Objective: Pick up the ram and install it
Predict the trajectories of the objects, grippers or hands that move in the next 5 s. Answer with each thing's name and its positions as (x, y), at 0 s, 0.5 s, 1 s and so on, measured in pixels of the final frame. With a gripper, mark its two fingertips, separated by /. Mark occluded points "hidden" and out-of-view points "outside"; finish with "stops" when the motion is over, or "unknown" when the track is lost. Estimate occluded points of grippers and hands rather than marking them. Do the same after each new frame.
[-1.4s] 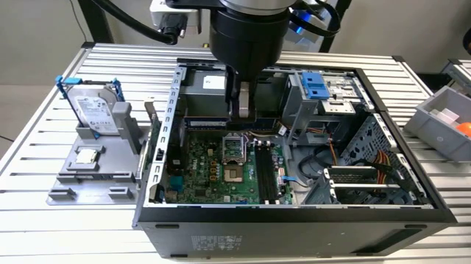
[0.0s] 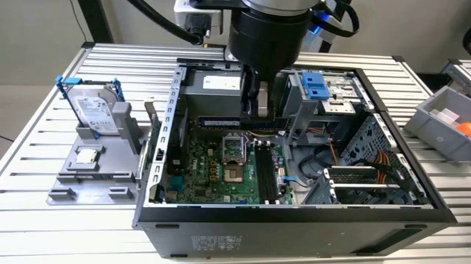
RAM stick: (243, 123) (247, 123) (252, 123) (256, 123) (260, 122) (263, 121) (266, 120) (268, 118) (269, 117) (272, 115) (274, 113)
gripper: (247, 125)/(247, 125) (252, 124)/(252, 124) (257, 124)/(257, 124) (261, 124)/(261, 124) (264, 124)/(264, 124) (266, 123)/(266, 123) (269, 122)/(269, 122) (270, 120)/(270, 120) (272, 118)/(272, 118) (274, 115)/(274, 115) (276, 114)/(276, 114)

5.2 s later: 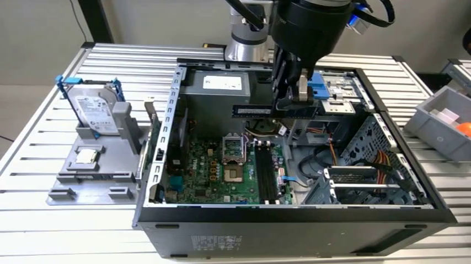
RAM stick: (274, 112) (275, 112) (276, 111) (279, 110) (281, 109) (283, 108) (285, 105) (287, 103) (288, 102) stops
gripper: (276, 113)/(276, 113) (276, 113)/(276, 113) (276, 113)/(276, 113) (278, 112)/(278, 112) (283, 111)/(283, 111) (286, 109)/(286, 109) (287, 106)/(287, 106) (288, 103)/(288, 103) stops

